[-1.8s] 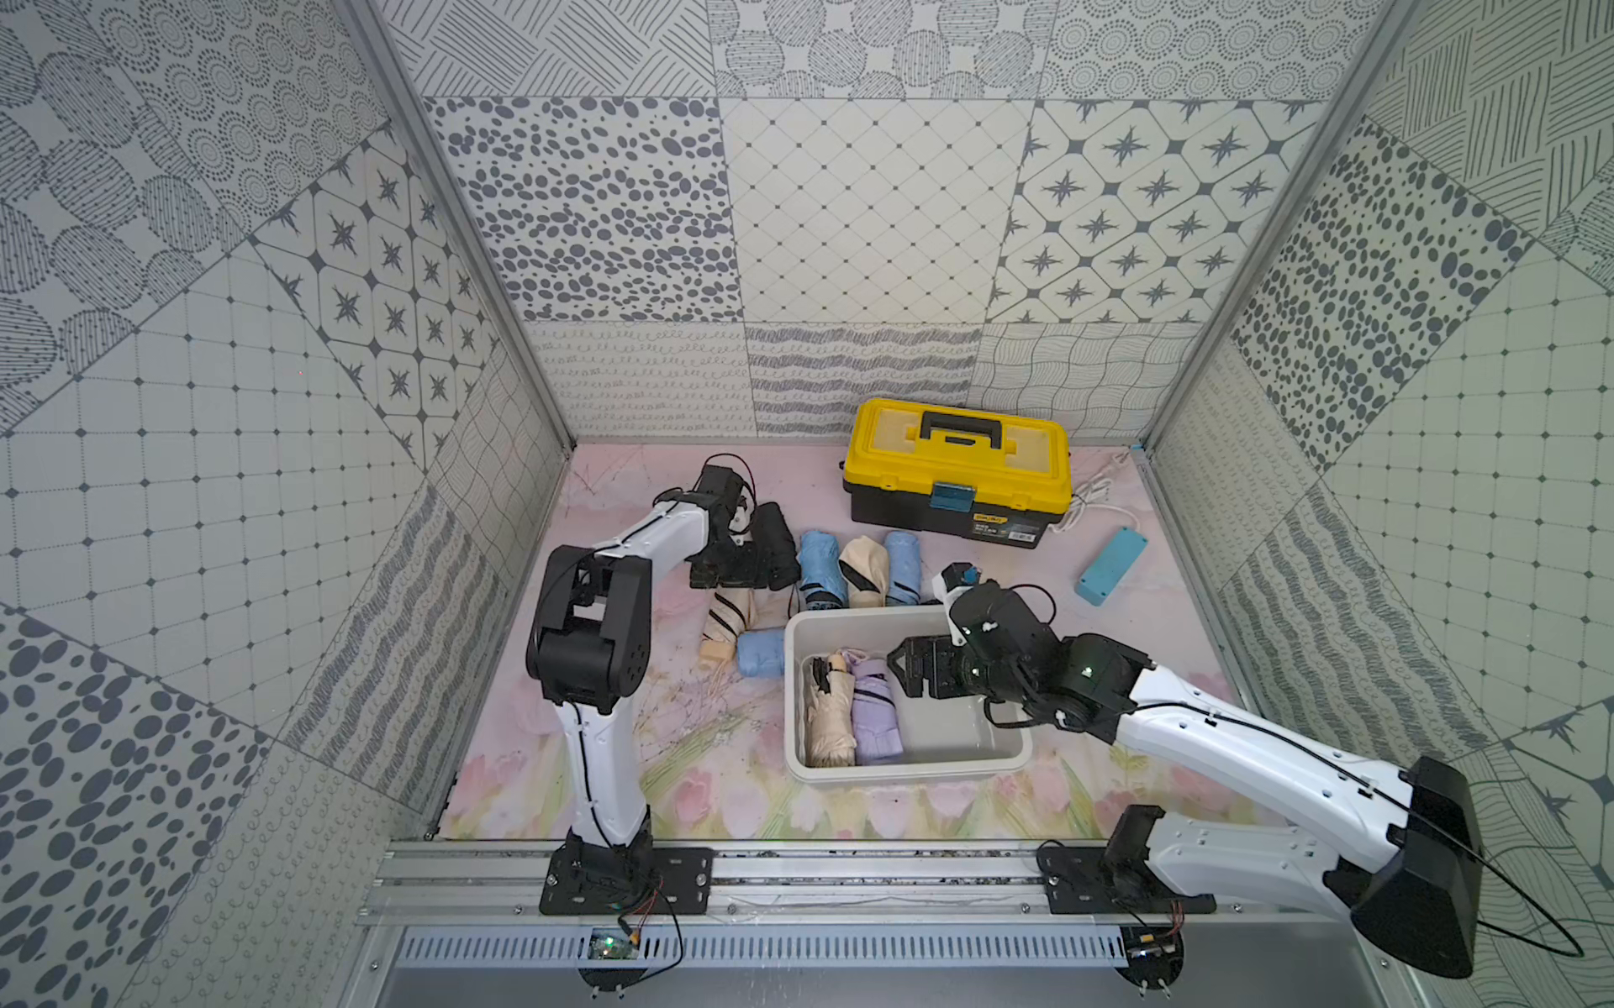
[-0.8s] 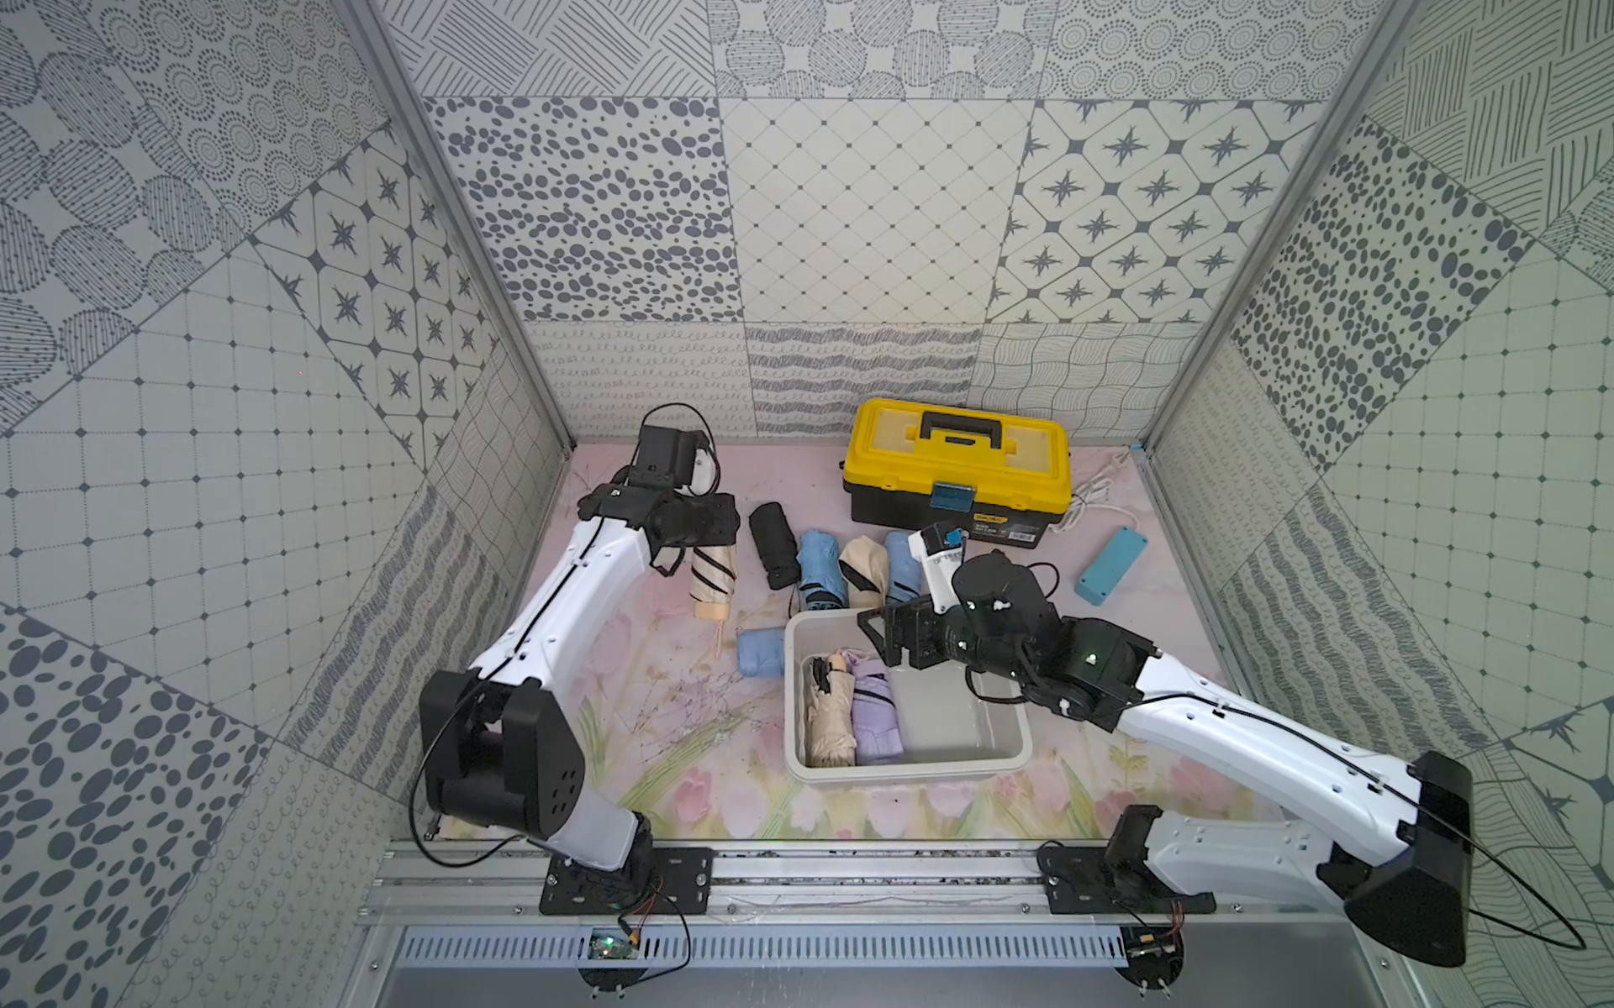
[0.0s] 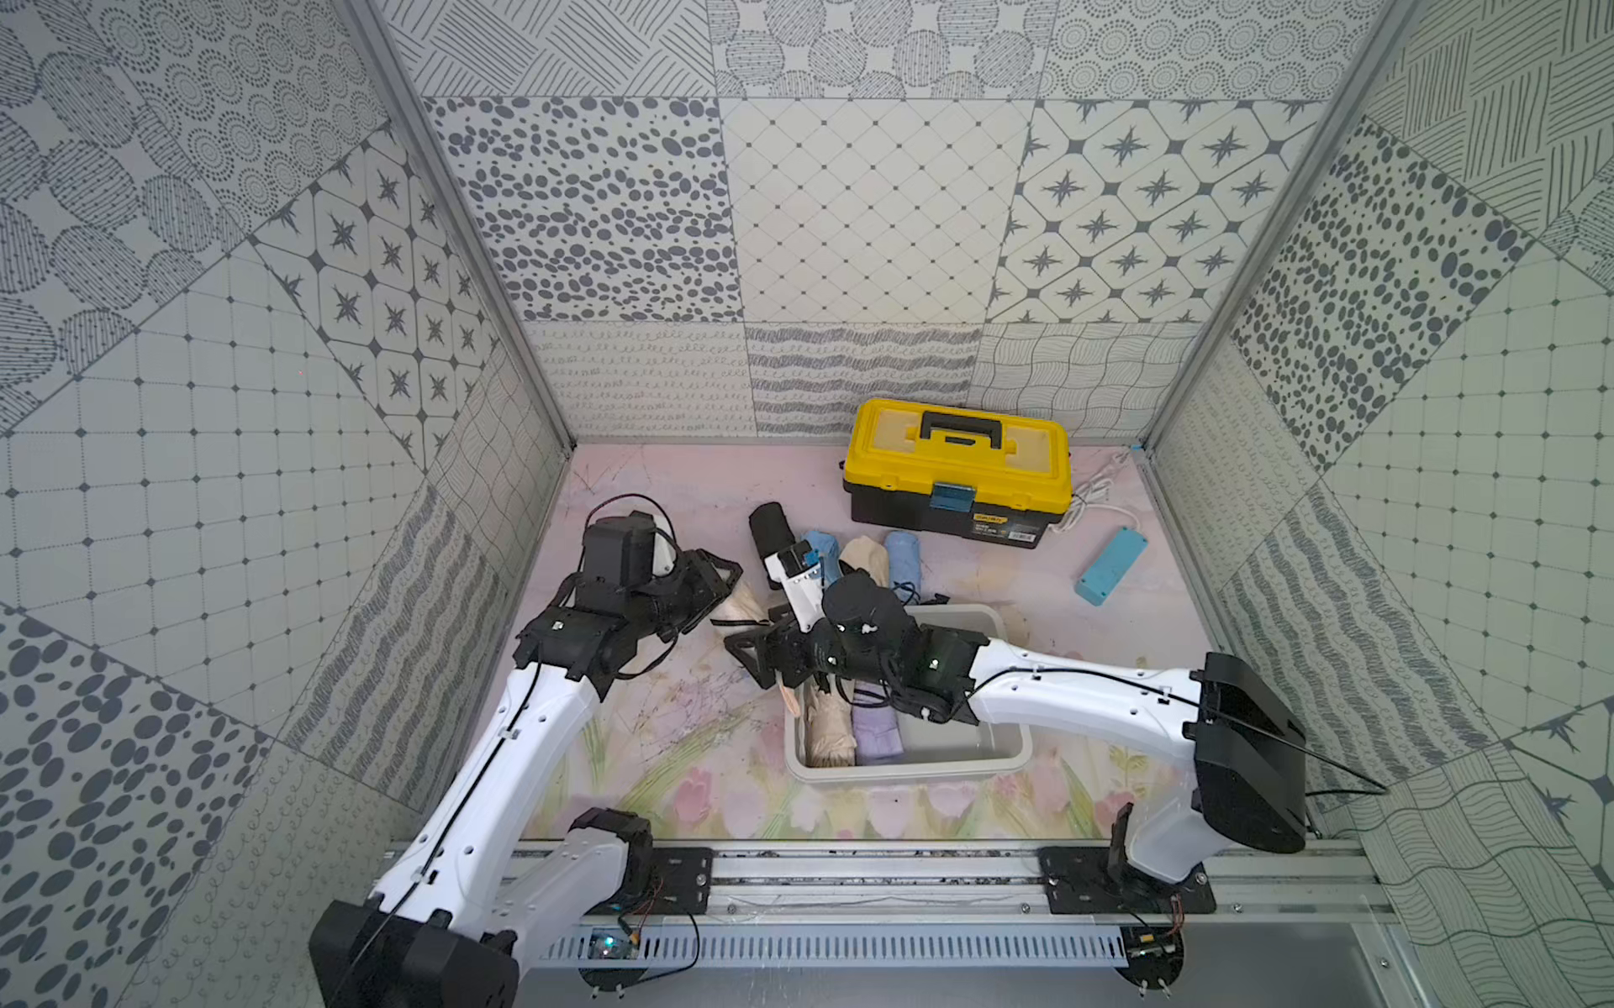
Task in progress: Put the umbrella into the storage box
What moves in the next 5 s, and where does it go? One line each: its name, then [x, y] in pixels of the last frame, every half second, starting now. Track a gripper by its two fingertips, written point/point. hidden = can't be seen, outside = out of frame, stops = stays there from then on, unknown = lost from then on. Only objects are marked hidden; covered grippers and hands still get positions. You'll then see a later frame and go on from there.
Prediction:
beige umbrella with black stripes: [759, 638] [767, 638] [789, 622] [880, 580] [866, 601] [846, 604] [851, 590] [848, 578] [842, 571] [835, 564] [847, 537]
robot's left gripper: [717, 583]/[736, 566] [716, 589]/[733, 566] [703, 582]/[732, 533] [731, 555]/[760, 510] [769, 606]/[788, 553] [796, 612]/[809, 554] [777, 604]/[798, 547] [778, 621]/[793, 561] [789, 586]/[791, 553] [791, 562]/[791, 540] [804, 535]/[804, 518]
robot's right gripper: [727, 640]/[770, 614] [728, 628]/[749, 615] [776, 617]/[793, 606] [888, 585]/[900, 562] [862, 620]/[861, 596] [850, 608]/[847, 586] [857, 590]/[854, 569] [835, 595]/[835, 573] [823, 592]/[825, 569] [820, 612]/[841, 540] [893, 570]/[939, 570]

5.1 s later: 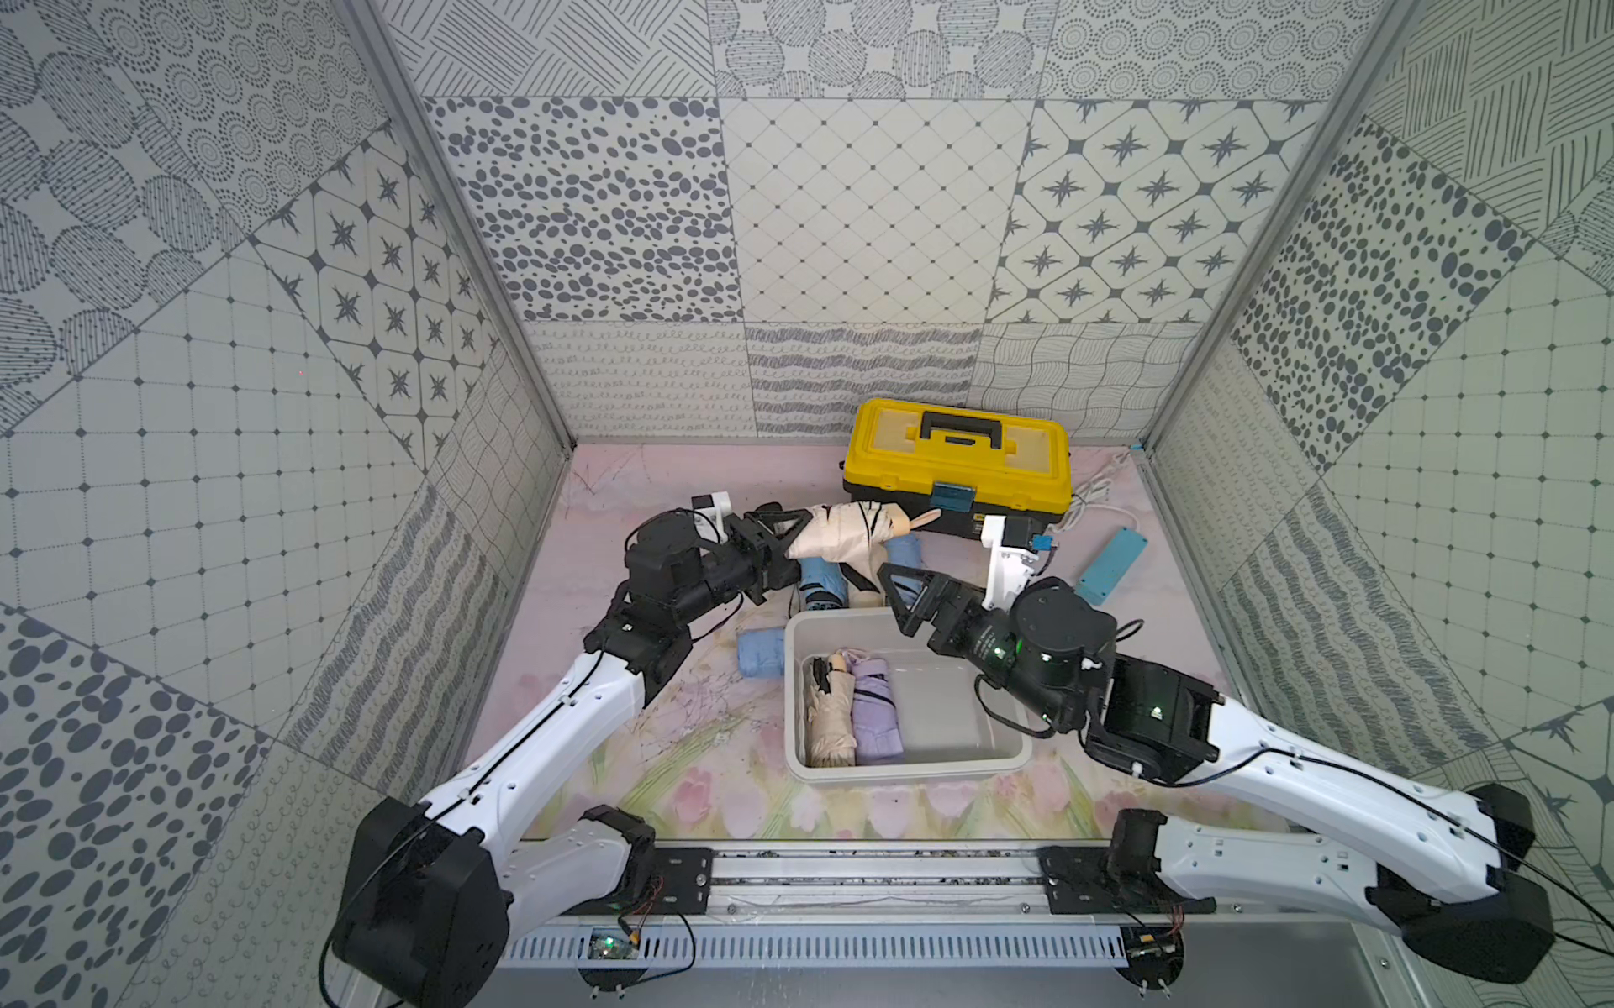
beige umbrella with black stripes: [850, 532] [842, 506] [834, 496] [822, 498] [830, 507] [887, 558] [935, 640] [923, 692] stops
robot's left gripper: [803, 530]/[804, 514] [791, 514]/[792, 503] [778, 511]/[779, 500] [771, 513]/[772, 502] [764, 518]/[764, 497] [747, 542]/[755, 509] [747, 621]/[782, 586] [776, 671]/[805, 652] [790, 683]/[811, 672] [788, 685]/[814, 671] [766, 632]/[810, 618]
robot's right gripper: [882, 568]/[925, 582] [811, 528]/[828, 568] [820, 492]/[821, 528] [816, 482]/[817, 511] [811, 486]/[812, 500] [907, 528]/[917, 541] [927, 637]/[948, 640] [899, 680]/[920, 676] [904, 706]/[925, 702] [886, 702]/[925, 696] [900, 653]/[951, 642]

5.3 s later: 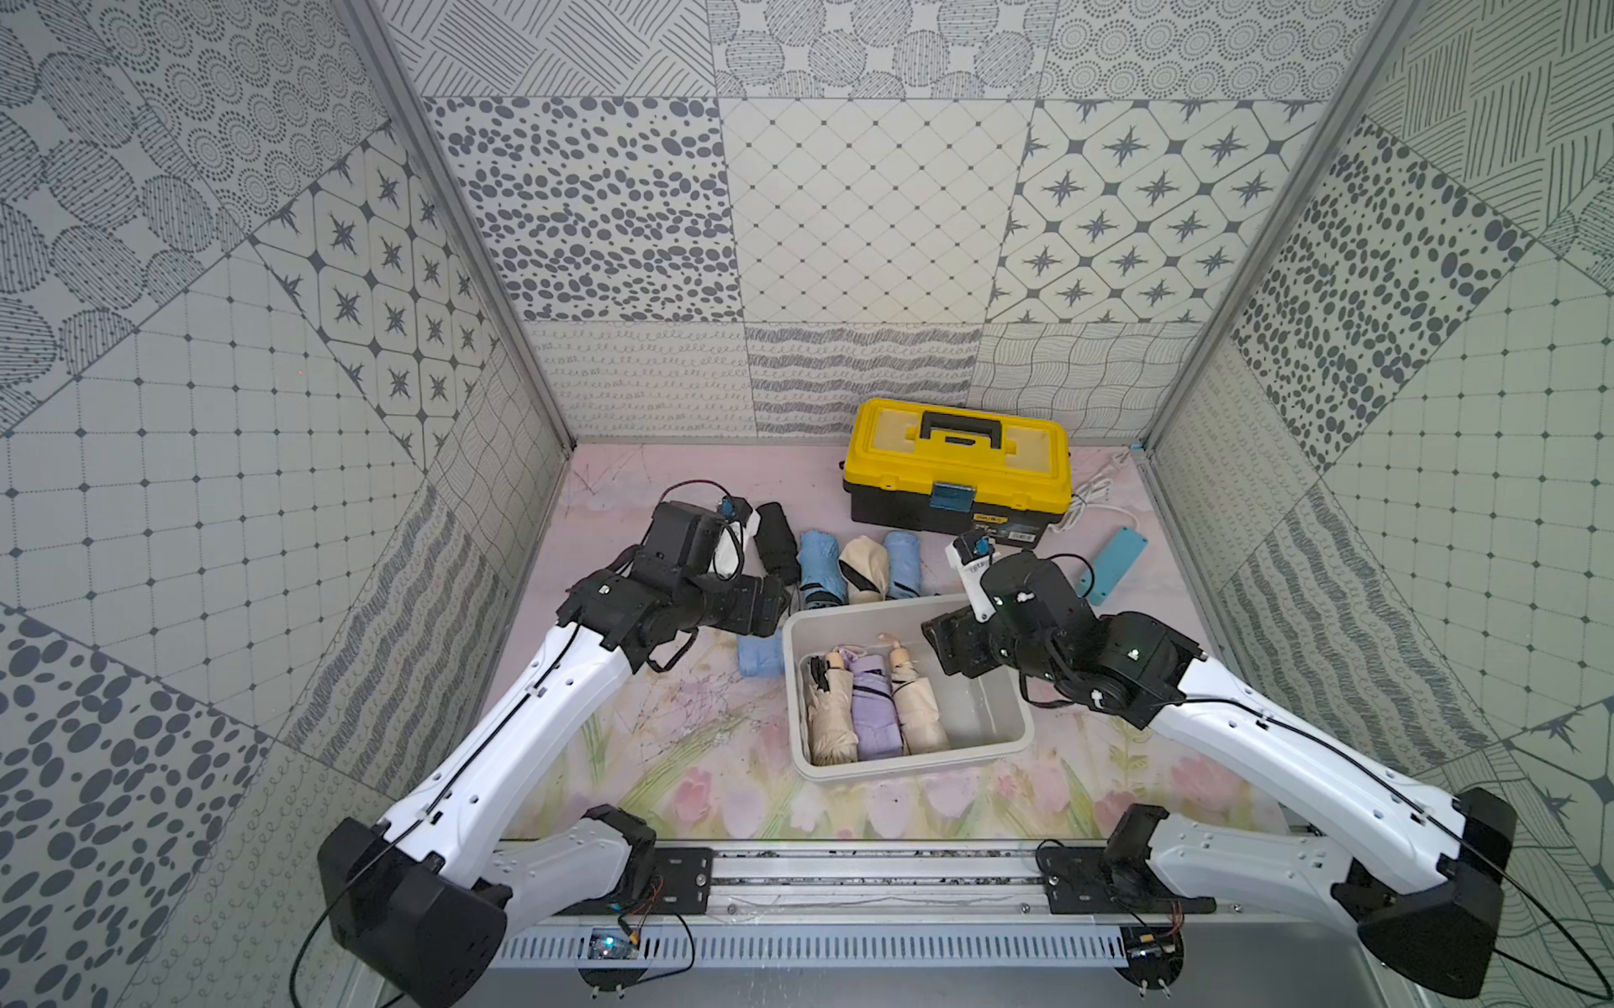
light blue folded umbrella: [774, 650] [774, 650] [774, 650] [774, 650] [774, 650] [760, 645] [746, 640] [724, 596] [714, 549] [750, 550] [765, 542]
robot's left gripper: [734, 581]/[788, 594] [715, 617]/[748, 666] [743, 617]/[759, 671] [760, 616]/[771, 669] [771, 628]/[776, 660] [746, 635]/[752, 667] [705, 631]/[716, 662] [674, 600]/[697, 626] [679, 580]/[713, 595] [732, 587]/[764, 597] [749, 580]/[782, 587]
robot's right gripper: [923, 628]/[972, 608] [928, 629]/[977, 602] [921, 617]/[972, 593] [921, 613]/[971, 591] [922, 610]/[971, 590] [923, 614]/[972, 594] [928, 623]/[974, 601] [929, 621]/[972, 603] [830, 590]/[868, 582] [761, 556]/[800, 562] [752, 535]/[783, 545]

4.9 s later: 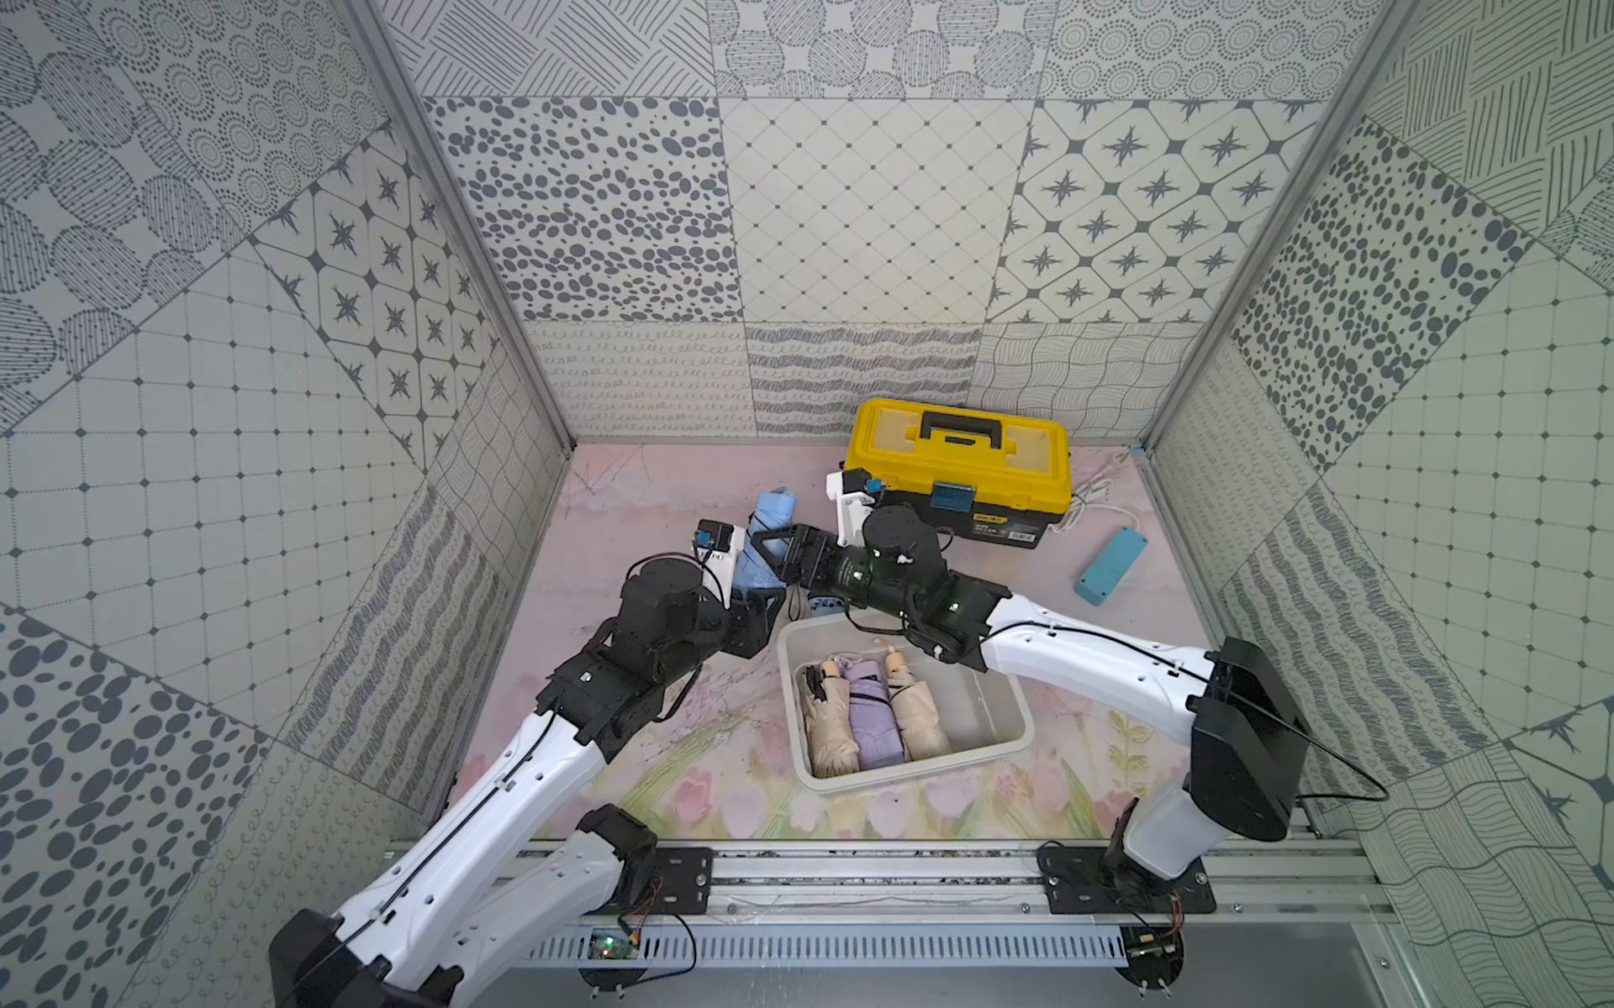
beige umbrella with black stripes: [913, 706] [913, 706] [913, 706] [913, 706] [913, 706] [913, 706] [913, 706] [904, 706] [889, 706] [874, 706] [868, 706]
light blue folded umbrella: [764, 542] [767, 544] [801, 548] [826, 564] [917, 616] [962, 676] [962, 695] [948, 699] [930, 699] [912, 700] [905, 701]
white storage box: [903, 693] [903, 693] [903, 693] [903, 693] [903, 693] [903, 693] [903, 693] [893, 692] [877, 692] [861, 691] [855, 690]
beige umbrella with black strap: [827, 718] [827, 718] [827, 718] [827, 718] [827, 718] [827, 718] [827, 718] [819, 718] [804, 717] [790, 716] [784, 716]
lavender folded umbrella: [873, 713] [873, 713] [873, 713] [873, 713] [873, 713] [873, 713] [873, 713] [863, 713] [848, 712] [833, 711] [827, 711]
robot's left gripper: [748, 580]/[781, 588] [744, 578]/[787, 587] [723, 569]/[786, 581] [693, 586]/[759, 587] [711, 602]/[768, 595] [750, 662]/[793, 641] [774, 691]/[802, 674] [784, 687]/[802, 676] [788, 677]/[798, 672] [751, 674]/[759, 670] [726, 678]/[759, 665]
robot's right gripper: [753, 538]/[787, 548] [756, 537]/[776, 545] [801, 537]/[815, 543] [832, 538]/[841, 542] [923, 579]/[934, 580] [958, 637]/[971, 634] [948, 665]/[961, 661] [920, 673]/[956, 663] [929, 605]/[977, 602] [985, 597]/[1037, 593] [981, 636]/[1006, 593]

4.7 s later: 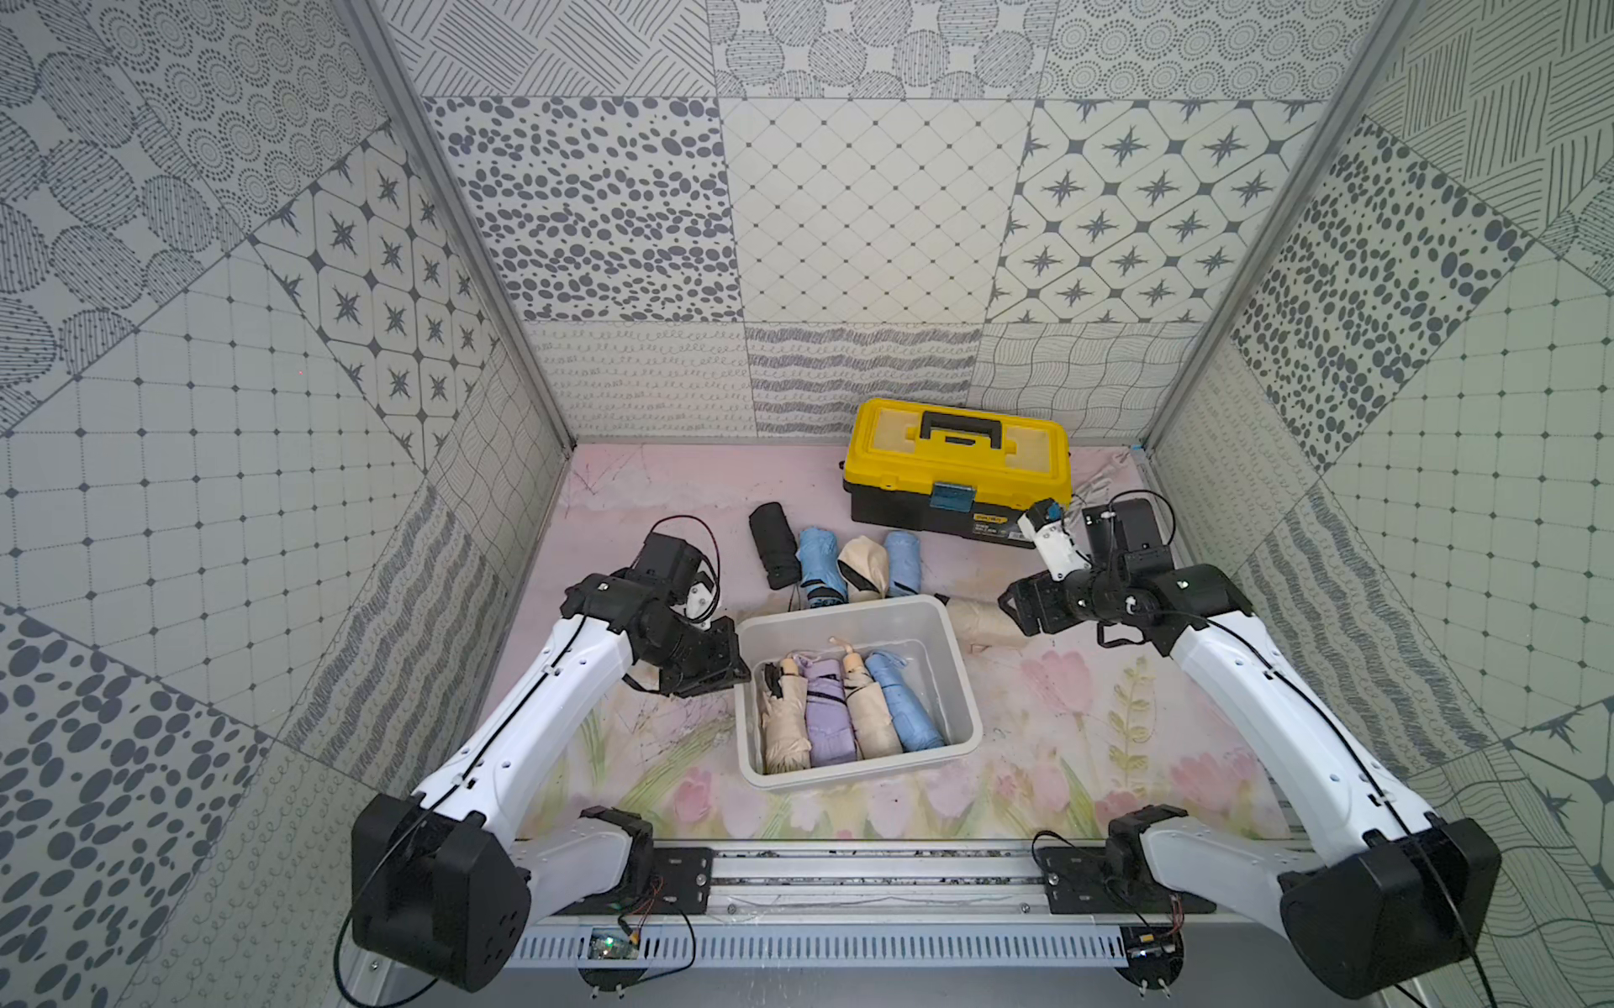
plain beige folded umbrella: [978, 622] [978, 622] [978, 622] [978, 622] [983, 619] [1007, 613] [1027, 601] [954, 638] [870, 663] [829, 684] [812, 704]
robot's left gripper: [741, 674]/[750, 670] [724, 677]/[764, 660] [721, 661]/[763, 643] [720, 652]/[761, 633] [719, 645]/[760, 626] [713, 643]/[755, 624] [712, 655]/[753, 635] [725, 683]/[758, 668] [749, 702]/[762, 697] [765, 710]/[774, 706] [780, 709]/[788, 705]
robot's right gripper: [998, 604]/[1044, 586] [973, 642]/[989, 595] [961, 646]/[966, 601] [953, 643]/[954, 604] [962, 636]/[963, 607] [1000, 628]/[1007, 600] [1018, 600]/[1039, 578] [927, 637]/[949, 623] [838, 636]/[862, 641] [813, 651]/[836, 659] [792, 686]/[816, 691]

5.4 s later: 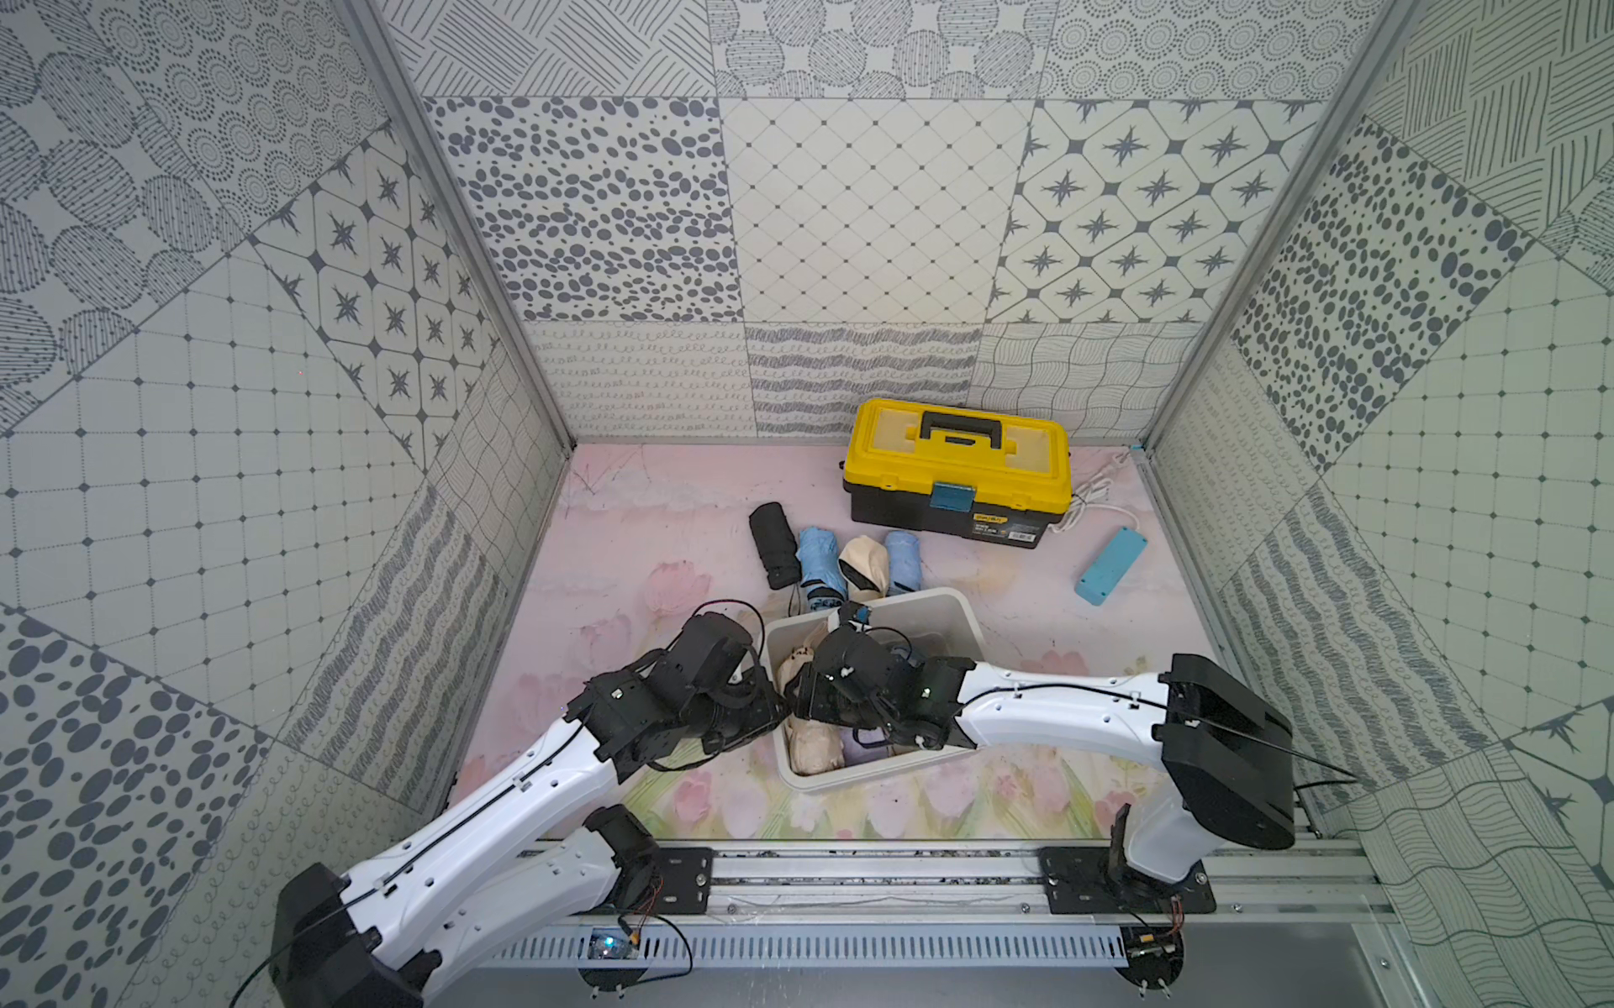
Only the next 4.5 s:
black folded umbrella: [774, 544] [774, 544] [774, 544] [774, 544] [774, 544] [774, 545] [774, 546] [774, 547] [760, 547] [741, 547]
robot's left gripper: [788, 705]/[795, 701] [788, 705]/[795, 701] [781, 707]/[800, 697] [740, 644]/[794, 628] [728, 569]/[783, 547] [744, 533]/[794, 515] [752, 520]/[797, 505] [751, 532]/[789, 521] [753, 532]/[777, 526] [724, 530]/[748, 522]
robot's right gripper: [785, 690]/[819, 697] [814, 695]/[844, 696] [811, 701]/[847, 699] [889, 601]/[926, 605] [908, 574]/[947, 575] [914, 559]/[954, 561] stops

